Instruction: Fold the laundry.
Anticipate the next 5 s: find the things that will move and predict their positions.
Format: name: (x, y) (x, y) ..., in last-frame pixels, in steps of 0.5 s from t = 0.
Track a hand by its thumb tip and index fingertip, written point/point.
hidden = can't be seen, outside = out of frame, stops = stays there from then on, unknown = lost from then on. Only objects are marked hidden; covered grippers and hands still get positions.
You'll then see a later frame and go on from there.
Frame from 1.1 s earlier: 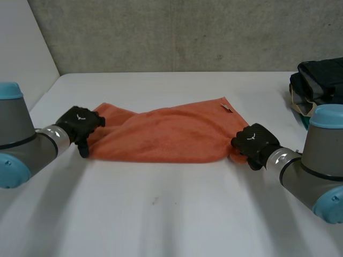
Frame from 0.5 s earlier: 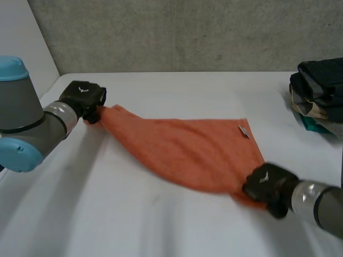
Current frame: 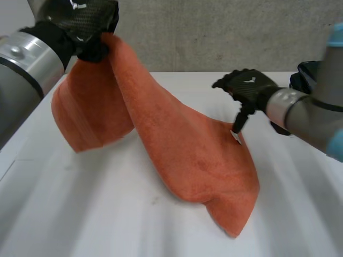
orange towel: (161, 137) (147, 104) (147, 83) (165, 140) (162, 141) (163, 141) (163, 141) (177, 158) (179, 32) (178, 91) (181, 118)
left robot hand: (100, 54)/(111, 35) (91, 39)/(99, 21) (78, 75)/(90, 56) (98, 157)/(117, 129) (96, 147)/(118, 119) (106, 145)/(128, 124) (97, 130)/(114, 115) (56, 154)/(75, 134) outside (78, 101)/(83, 85) (79, 117)/(87, 101)
right robot hand: (235, 132)/(213, 87) (214, 102)/(208, 74) (240, 75)/(234, 57) (237, 157)/(225, 132) (245, 156)/(234, 132) (249, 146)/(238, 128) (268, 133)/(254, 114) (304, 162)/(276, 146) outside (261, 111)/(251, 93) (269, 142)/(262, 128)

